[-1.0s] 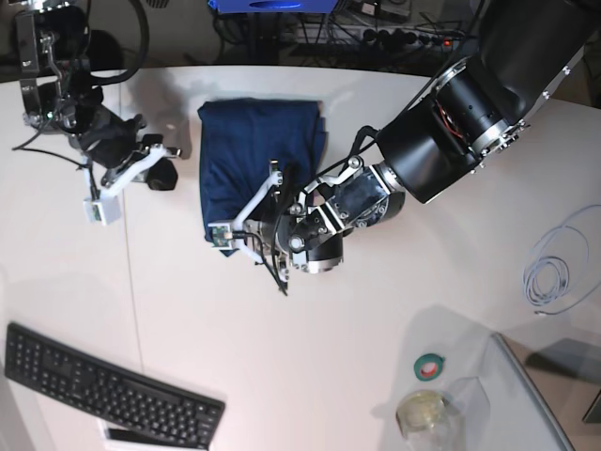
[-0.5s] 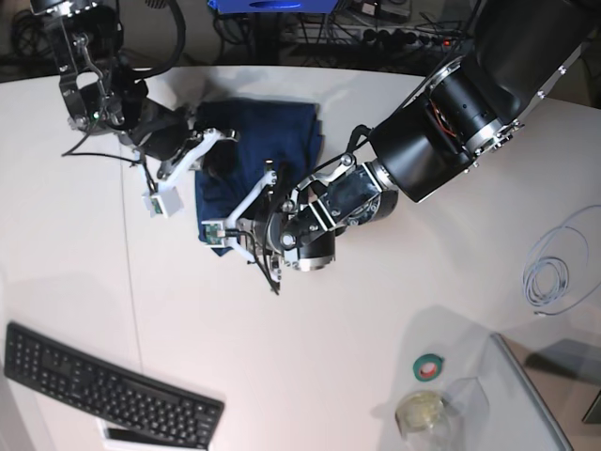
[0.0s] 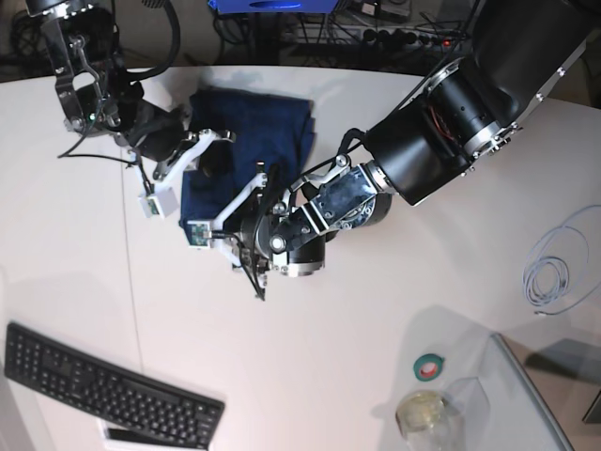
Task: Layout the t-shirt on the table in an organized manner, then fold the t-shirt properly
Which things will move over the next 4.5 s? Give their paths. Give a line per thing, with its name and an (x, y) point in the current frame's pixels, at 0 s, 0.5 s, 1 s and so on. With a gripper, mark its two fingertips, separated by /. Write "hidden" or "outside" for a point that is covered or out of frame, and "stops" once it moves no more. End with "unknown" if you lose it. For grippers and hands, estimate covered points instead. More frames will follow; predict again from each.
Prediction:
robot's left gripper: (240, 237)/(239, 212) (243, 286)/(248, 240) (310, 187)/(310, 187) (305, 118)/(305, 117) (279, 129)/(279, 129) (285, 122)/(285, 122) (363, 121)/(363, 121) (412, 25)/(412, 25) outside outside
robot's right gripper: (221, 178)/(219, 178) (221, 174)/(220, 175) (219, 161)/(218, 162) (219, 150)/(217, 150) (207, 227)/(205, 227) (182, 230)/(180, 230) (117, 218)/(115, 218) (95, 46)/(93, 46) outside outside

